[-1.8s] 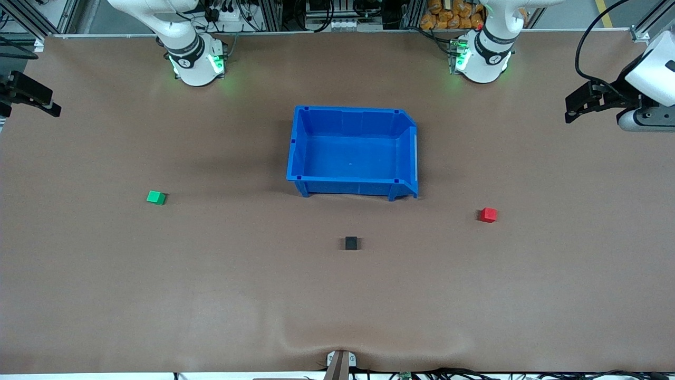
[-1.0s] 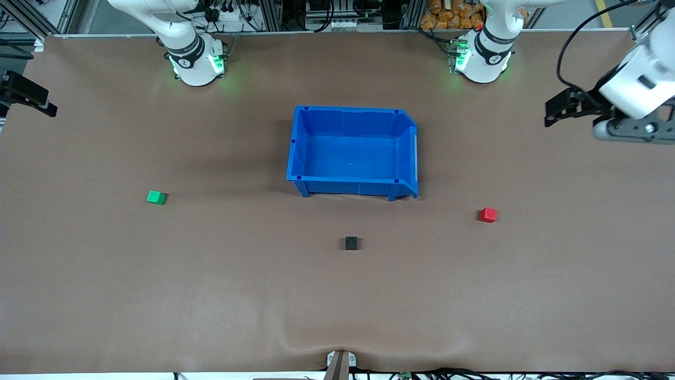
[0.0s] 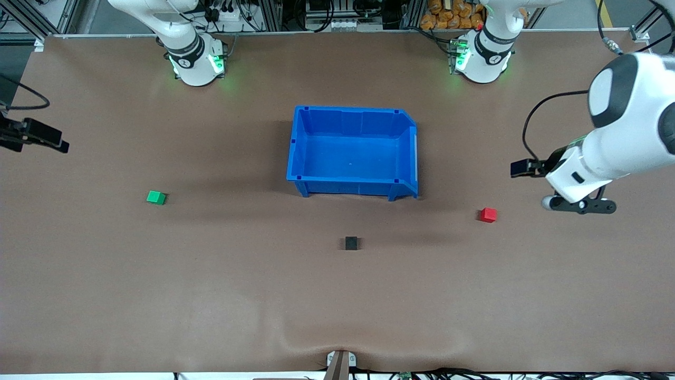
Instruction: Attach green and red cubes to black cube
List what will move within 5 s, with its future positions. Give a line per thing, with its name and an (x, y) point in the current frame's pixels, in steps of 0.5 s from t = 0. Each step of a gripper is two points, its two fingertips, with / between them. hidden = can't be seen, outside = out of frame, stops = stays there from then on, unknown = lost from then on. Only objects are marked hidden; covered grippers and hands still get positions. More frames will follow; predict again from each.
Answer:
red cube: (487, 215) (487, 215) (487, 215) hidden hidden hidden hidden hidden (436, 242) (408, 244) (384, 240)
robot's left gripper: (516, 177)/(553, 178) (497, 198)/(530, 200) (489, 218)/(519, 220) (480, 219)/(508, 222) (476, 219)/(504, 223) (479, 219)/(495, 220) (477, 225)/(489, 223) (471, 236)/(481, 229) (439, 248)/(443, 237) (414, 249)/(414, 237) (384, 239)/(383, 227)
robot's right gripper: (24, 148)/(66, 148) (35, 162)/(75, 162) (50, 180)/(88, 181) (65, 192)/(100, 194) (80, 198)/(113, 200) (95, 203)/(126, 205) (109, 206)/(138, 210) (120, 206)/(147, 209) (130, 207)/(156, 211) (135, 203)/(161, 207) (143, 200)/(161, 203)

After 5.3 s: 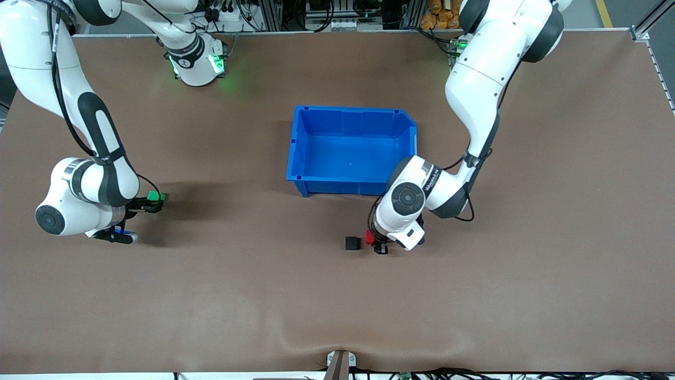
green cube: (156, 197) (161, 197) (169, 198) (186, 202) (207, 208) (233, 220) (259, 232) (284, 241) (302, 245) (319, 248) (330, 246)
robot's left gripper: (377, 240)/(376, 228) (374, 243)/(373, 232) (370, 246)/(369, 234) (371, 252)/(369, 230) (375, 260)/(376, 232) (417, 276)/(419, 244) (458, 270)/(468, 237) (490, 242)/(511, 213) (534, 193)/(567, 173) (554, 154)/(595, 146) (557, 132)/(600, 130)
robot's right gripper: (145, 200)/(161, 202) (150, 198)/(160, 202) (159, 198)/(169, 203) (181, 199)/(189, 207) (203, 203)/(210, 213) (236, 211)/(240, 223) (257, 225)/(257, 237) (282, 235)/(280, 248) (302, 247)/(300, 260) (320, 244)/(318, 256) (332, 239)/(330, 251)

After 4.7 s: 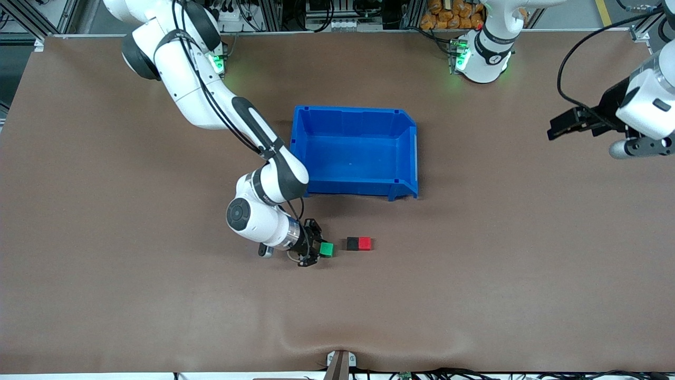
green cube: (326, 249) (333, 245) (340, 240) stops
robot's left gripper: (554, 140)/(595, 135) (559, 130)/(603, 131) (567, 129)/(614, 132) stops
robot's right gripper: (324, 243)/(323, 255) (336, 236)/(334, 248) (340, 230)/(337, 247) (326, 236)/(322, 264) (311, 248)/(304, 278) (270, 237)/(269, 268) (245, 228)/(249, 261) (196, 221)/(208, 253) (146, 212)/(167, 235) (84, 193)/(115, 206) (39, 162)/(77, 168)

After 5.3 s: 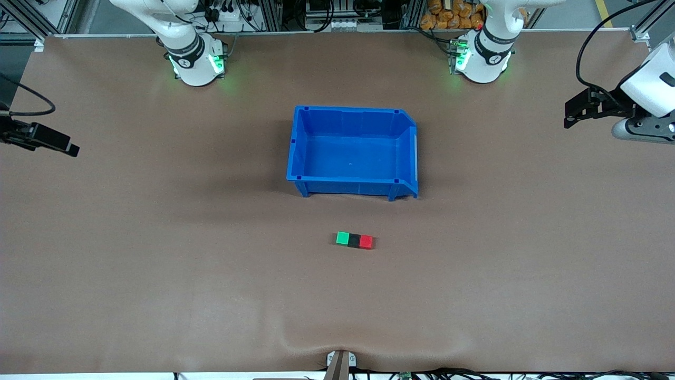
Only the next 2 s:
robot's right gripper: (39, 147)/(77, 152) (44, 135)/(83, 137) (4, 130)/(48, 131) (11, 119)/(54, 121) (17, 119)/(61, 120)

